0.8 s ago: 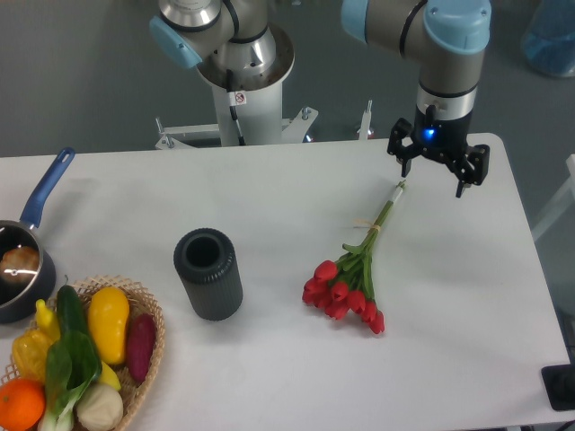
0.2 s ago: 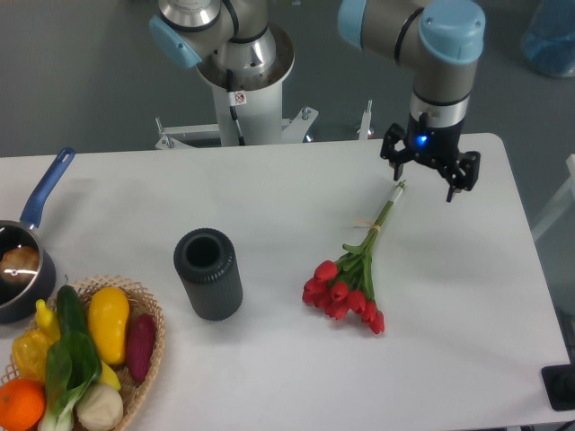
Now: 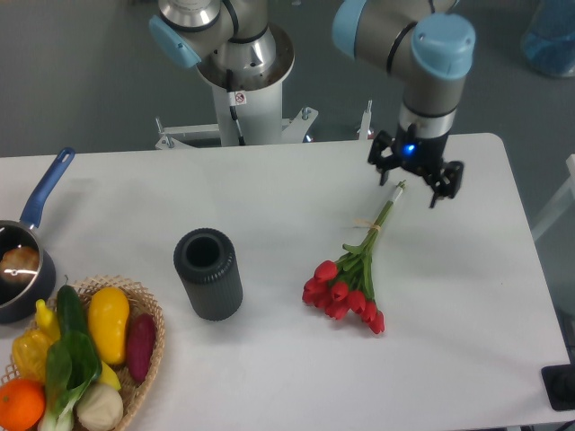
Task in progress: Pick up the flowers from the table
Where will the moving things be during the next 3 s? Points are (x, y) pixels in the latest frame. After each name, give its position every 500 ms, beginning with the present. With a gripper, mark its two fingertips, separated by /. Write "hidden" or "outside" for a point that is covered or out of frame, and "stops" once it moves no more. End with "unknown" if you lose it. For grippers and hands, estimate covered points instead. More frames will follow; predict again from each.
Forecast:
bunch of red tulips: (355, 267) (355, 267) (356, 268) (363, 278) (386, 267) (421, 249) (442, 233)
gripper: (435, 201)/(388, 182) (387, 242)/(344, 221) (384, 276)/(342, 255) (364, 289)/(357, 286) (381, 273)/(381, 273) (419, 256)/(419, 256) (444, 230)/(444, 230)

